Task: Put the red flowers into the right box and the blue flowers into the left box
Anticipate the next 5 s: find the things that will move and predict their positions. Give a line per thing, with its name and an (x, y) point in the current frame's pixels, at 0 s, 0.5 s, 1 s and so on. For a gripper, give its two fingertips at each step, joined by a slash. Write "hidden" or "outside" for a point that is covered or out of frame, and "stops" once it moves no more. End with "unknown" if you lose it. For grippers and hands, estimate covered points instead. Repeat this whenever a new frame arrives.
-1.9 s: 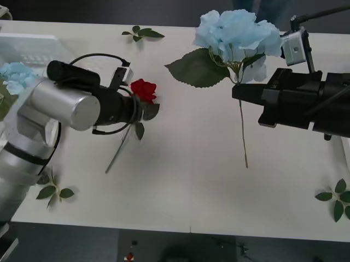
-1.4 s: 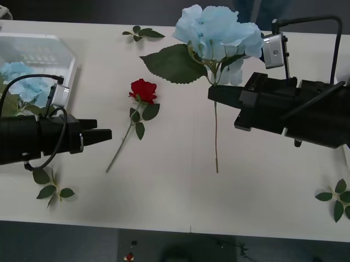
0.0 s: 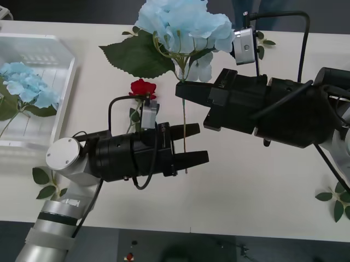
blue hydrangea flower: (176, 52) (177, 51) (171, 47) (135, 42) (82, 28) (56, 38) (36, 55) (22, 69) (28, 72) stops
robot's left gripper: (207, 154)/(200, 130) (213, 137)/(213, 136) (213, 134)/(213, 134) (188, 128)/(188, 128) (115, 97)/(115, 97) (29, 85)/(29, 85) outside outside (85, 106)/(62, 102) (133, 104)/(106, 93) (148, 114)/(125, 99)
robot's right gripper: (177, 86)/(177, 85) (177, 86)/(177, 85) (174, 88)/(179, 82) (167, 92)/(186, 74) (180, 103)/(198, 91) (183, 91)/(207, 96) (234, 77)/(245, 75) (270, 95)/(263, 75) (272, 107)/(265, 79) (276, 106)/(270, 76) (273, 102)/(268, 73)

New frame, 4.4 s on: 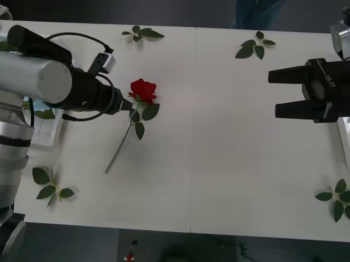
red rose: (137, 114) (137, 114) (137, 114) (137, 114) (141, 92) (149, 59) (159, 34) (189, 25) (216, 28) (233, 31) (243, 32)
robot's left gripper: (129, 105)/(103, 97) (148, 112)/(124, 97) (146, 117)/(123, 102) (139, 126)/(123, 116) (145, 111)/(144, 111) (151, 75)/(151, 75) (155, 27)/(155, 27) outside outside (251, 8)/(251, 8) (255, 18)/(255, 18)
robot's right gripper: (275, 107)/(269, 77) (273, 102)/(268, 74) (273, 101)/(268, 72) (273, 101)/(268, 72) (273, 101)/(268, 72) (273, 101)/(268, 72) (273, 101)/(268, 72) (269, 119)/(261, 94) (256, 103)/(249, 81) (214, 98)/(216, 79) (212, 92)/(213, 84)

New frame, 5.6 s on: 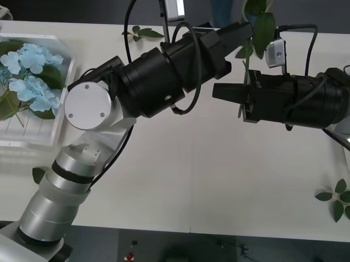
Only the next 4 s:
red rose: (255, 34) (296, 23) (337, 13) hidden hidden hidden hidden hidden hidden
robot's left gripper: (250, 24)/(242, 24) (179, 56)/(170, 58) (119, 73)/(112, 70) (106, 93)/(98, 84) (124, 95)/(117, 87) (129, 104)/(120, 85) (131, 105)/(121, 82) (131, 104)/(119, 76) (131, 104)/(119, 76)
robot's right gripper: (212, 89)/(212, 88) (216, 85)/(217, 85) (309, 69)/(309, 69) outside outside outside outside outside (279, 104)/(290, 83)

